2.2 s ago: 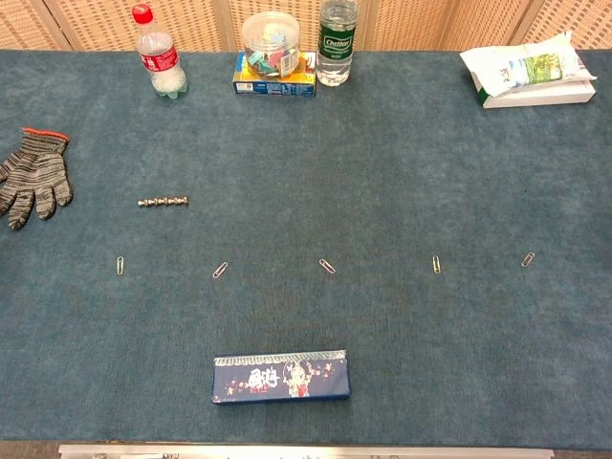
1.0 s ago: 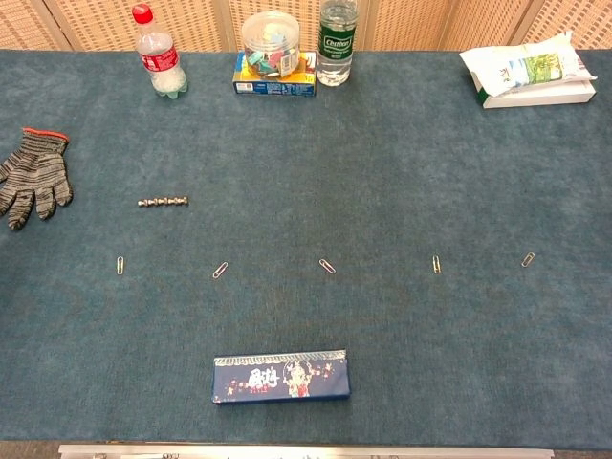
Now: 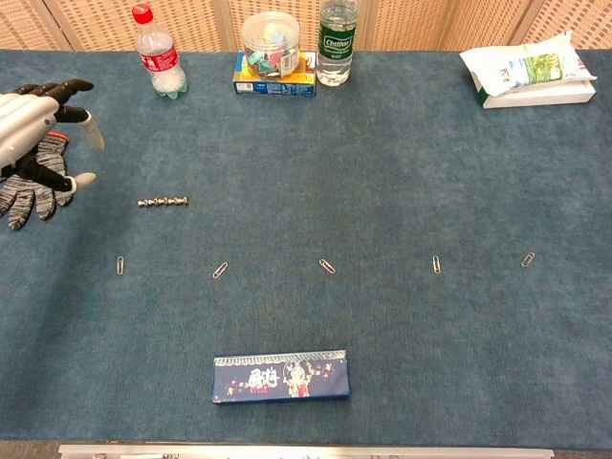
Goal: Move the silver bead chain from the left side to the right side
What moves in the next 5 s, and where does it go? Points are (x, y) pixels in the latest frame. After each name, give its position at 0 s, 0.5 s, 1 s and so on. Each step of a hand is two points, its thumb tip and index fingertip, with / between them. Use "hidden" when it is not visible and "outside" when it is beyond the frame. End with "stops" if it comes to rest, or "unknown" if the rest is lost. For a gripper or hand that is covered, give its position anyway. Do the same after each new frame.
left robot hand: (94, 176)/(101, 147) (123, 187)/(130, 161) (127, 198)/(132, 173) (143, 204)/(146, 183) (151, 207)/(154, 185) (154, 207)/(156, 187) (156, 208)/(153, 194) (155, 208)/(151, 196) (154, 208)/(150, 198) (154, 207)/(148, 199) (150, 206)/(145, 199)

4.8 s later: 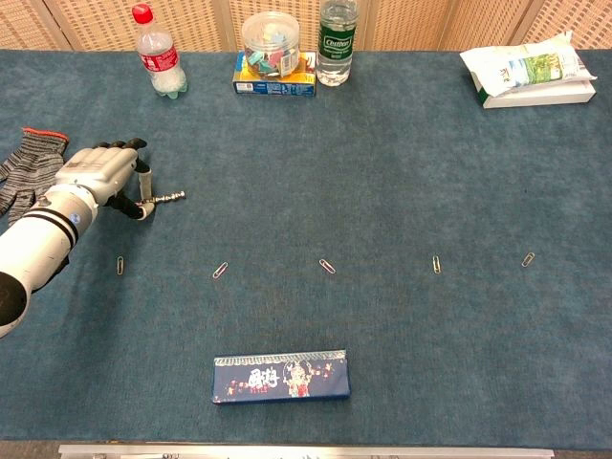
silver bead chain: (161, 199) (154, 197) (141, 199) (120, 219) (101, 245) (98, 249) (123, 218) (177, 187) (221, 179) (265, 170) (285, 163)
pale paper clip: (121, 266) (121, 266) (121, 266) (121, 266) (120, 265) (122, 258) (147, 227) (199, 197) (240, 190) (283, 182) (300, 176)
left robot hand: (152, 206)/(147, 199) (145, 203)/(140, 197) (131, 204)/(127, 197) (110, 223)/(105, 216) (90, 247)/(85, 240) (87, 250)/(82, 243) (112, 219)/(107, 212) (167, 187)/(162, 179) (211, 177)/(207, 170) (255, 166)/(251, 160) (268, 153)/(265, 130)

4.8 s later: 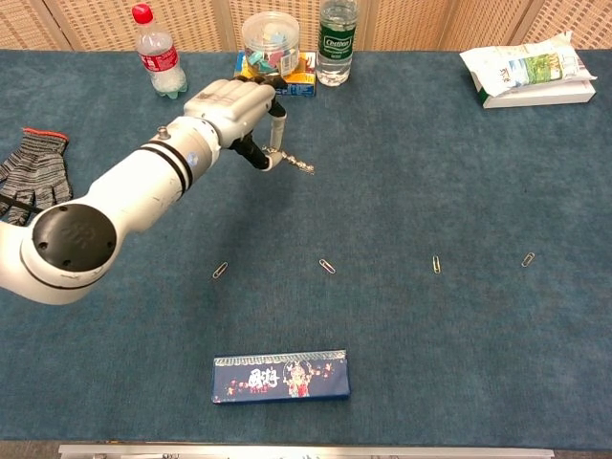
silver bead chain: (289, 159) (281, 169) (274, 177) stops
pale paper clip: (307, 171) (289, 184) (275, 193) stops
left robot hand: (280, 155)/(274, 148) (249, 149)/(251, 102) (197, 146)/(208, 74) (58, 143)/(59, 65) outside outside outside outside outside outside outside
right robot hand: outside outside outside outside (610, 139)/(602, 76) (582, 132)/(564, 73) (514, 119)/(481, 72) (432, 101)/(391, 78) (356, 84)/(325, 100) (326, 101)/(299, 116) (303, 121)/(280, 134)

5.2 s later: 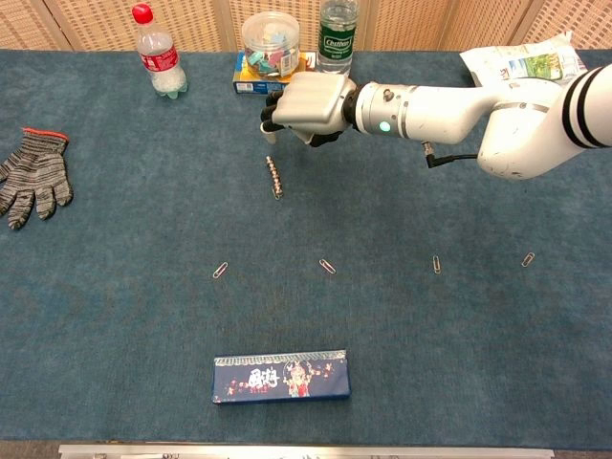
silver bead chain: (274, 177) (274, 177) (275, 177) (278, 176) (277, 176) (277, 176) (281, 175) (281, 175) (284, 177) (291, 177) (289, 175)
pale paper clip: (275, 193) (275, 193) (275, 193) (275, 192) (274, 193) (274, 193) (271, 190) (271, 190) (270, 188) (272, 180) (270, 179)
right robot hand: (294, 129)/(273, 142) (281, 143)/(263, 156) (280, 148)/(263, 160) (287, 149)/(271, 161) (290, 142)/(276, 156) (280, 149)/(269, 162) (297, 142)/(288, 157) (288, 151)/(276, 163) (296, 157)/(285, 169) (303, 151)/(292, 166) (300, 156)/(291, 169)

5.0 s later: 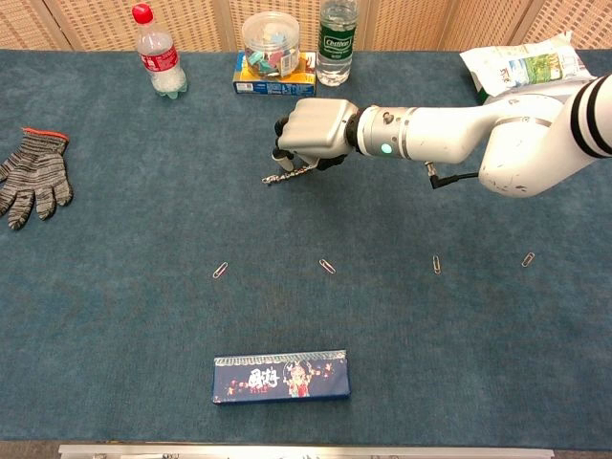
right robot hand: (300, 156)/(291, 169) (325, 152)/(314, 168) (324, 142)/(309, 150) (326, 149)/(303, 134) (320, 151)/(301, 134) (318, 156)/(302, 141) (318, 160)/(304, 146) (321, 168)/(309, 156) (319, 173)/(309, 161) (316, 174)/(306, 163) (313, 173)/(304, 163)

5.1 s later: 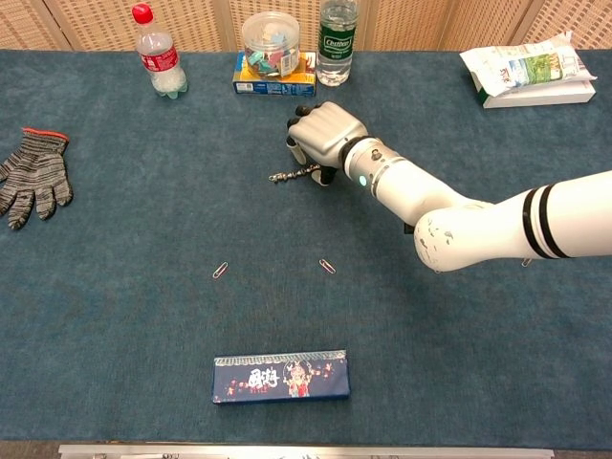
silver bead chain: (295, 173) (295, 173) (295, 173) (296, 174) (315, 160) (342, 158) (360, 177) (387, 201) (423, 220) (448, 235) (454, 259)
pale paper clip: (276, 177) (276, 177) (276, 177) (279, 180) (306, 168) (338, 164) (351, 183) (377, 206) (411, 224) (436, 238) (443, 262)
right robot hand: (313, 173)/(304, 163) (313, 174)/(307, 166) (312, 175)/(305, 167) (312, 169)/(306, 163) (323, 158)/(318, 152) (350, 156)/(344, 150) (368, 175)/(363, 169) (397, 199)/(392, 194) (435, 220)/(429, 214) (460, 236)/(454, 229) (465, 260)/(460, 253)

